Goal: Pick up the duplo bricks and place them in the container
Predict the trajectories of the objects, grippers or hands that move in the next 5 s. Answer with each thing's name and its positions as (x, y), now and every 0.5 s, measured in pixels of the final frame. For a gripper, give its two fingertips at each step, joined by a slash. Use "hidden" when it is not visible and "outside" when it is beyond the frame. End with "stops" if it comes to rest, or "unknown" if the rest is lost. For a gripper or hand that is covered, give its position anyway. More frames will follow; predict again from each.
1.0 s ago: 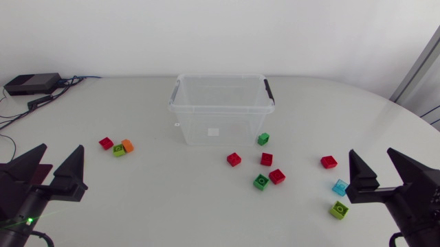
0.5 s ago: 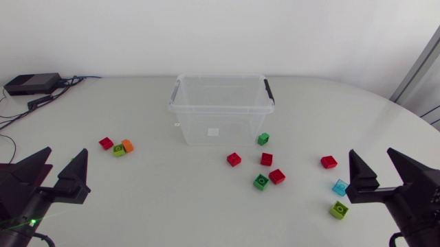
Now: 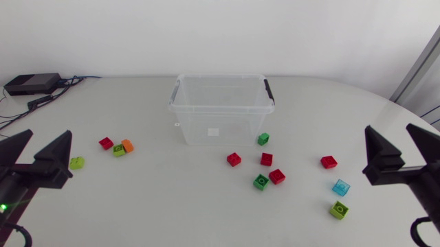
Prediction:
lime green duplo brick: (77, 163) (77, 163) (77, 163) (77, 163) (78, 161) (80, 158) (87, 113) (124, 100) (166, 78) (193, 120) (201, 128)
red duplo brick: (329, 162) (329, 162) (329, 162) (329, 162) (329, 162) (329, 162) (326, 162) (327, 162) (322, 134) (296, 93) (253, 73)
robot's left gripper: (36, 134)/(77, 136) (53, 134)/(86, 131) (70, 166)/(97, 161) (62, 166)/(89, 160) (75, 162)/(88, 159) (80, 157)/(89, 156) (87, 112)/(96, 113) (123, 97)/(131, 99) (164, 74)/(171, 76) (177, 78)/(196, 82) (115, 63)/(137, 68)
robot's right gripper: (359, 131)/(402, 129) (352, 127)/(391, 127) (347, 149)/(386, 151) (343, 151)/(381, 152) (351, 151)/(390, 152) (335, 173)/(366, 170) (316, 169)/(338, 162) (321, 165)/(329, 162) (315, 139)/(324, 136) (290, 99)/(299, 95) (249, 80)/(258, 76)

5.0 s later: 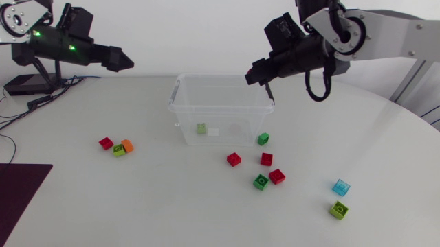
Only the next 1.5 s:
red duplo brick: (253, 73) (238, 103) (225, 126) (225, 126)
robot's left gripper: (115, 63)/(137, 68) (92, 101)/(111, 112) (93, 125)/(106, 137) (103, 134)/(113, 146)
robot's right gripper: (249, 80)/(258, 76) (229, 86)/(248, 77) (257, 93)/(284, 80) (293, 118)/(321, 106)

